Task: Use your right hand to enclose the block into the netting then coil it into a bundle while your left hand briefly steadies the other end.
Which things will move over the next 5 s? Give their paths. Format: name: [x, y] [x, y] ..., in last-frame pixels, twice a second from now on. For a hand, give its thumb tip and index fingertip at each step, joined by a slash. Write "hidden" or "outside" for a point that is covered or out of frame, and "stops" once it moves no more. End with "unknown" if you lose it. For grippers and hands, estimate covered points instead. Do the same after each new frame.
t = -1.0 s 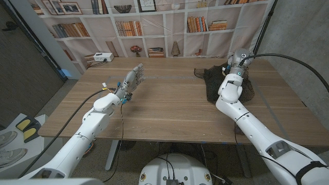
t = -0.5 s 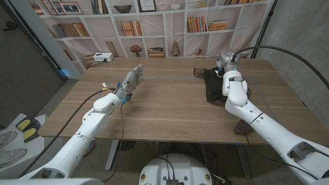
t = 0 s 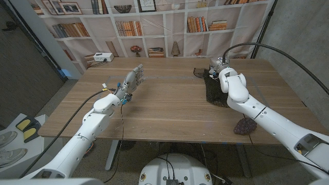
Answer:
black mesh netting: [224, 87] [223, 88] [222, 88] [220, 89] [220, 89] [219, 89] [219, 89] stops
right robot hand: [211, 67]/[213, 63] [204, 72]/[206, 68] [198, 78]/[203, 72] [195, 82]/[204, 75] [203, 83]/[214, 77] [211, 85]/[224, 78] [218, 87]/[232, 81] [218, 93]/[230, 85] [219, 98]/[229, 89] [221, 99]/[228, 91] [223, 93]/[230, 87]

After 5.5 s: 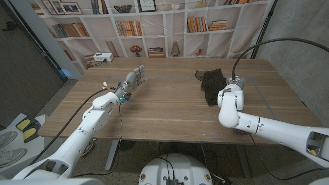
black mesh netting: [215, 86] [211, 82] [206, 78] [200, 76] [197, 76] [197, 77] [195, 75] stops
left robot hand: [142, 65]/[145, 68] [141, 66]/[144, 69] [140, 67]/[142, 70] [138, 67]/[140, 71] [135, 68]/[137, 71] [134, 68]/[136, 71] [134, 68]/[136, 71] [135, 68]/[137, 71] [134, 68]/[136, 72] [134, 68]/[136, 71] [132, 65]/[134, 68]
right robot hand: [226, 87]/[232, 84] [221, 75]/[226, 73] [216, 64]/[220, 61] [207, 59]/[210, 56] [196, 59]/[198, 56] [192, 64]/[195, 60] [190, 62]/[196, 56] [187, 60]/[200, 51] [187, 60]/[200, 48] [192, 53]/[200, 48] [193, 48]/[198, 46]

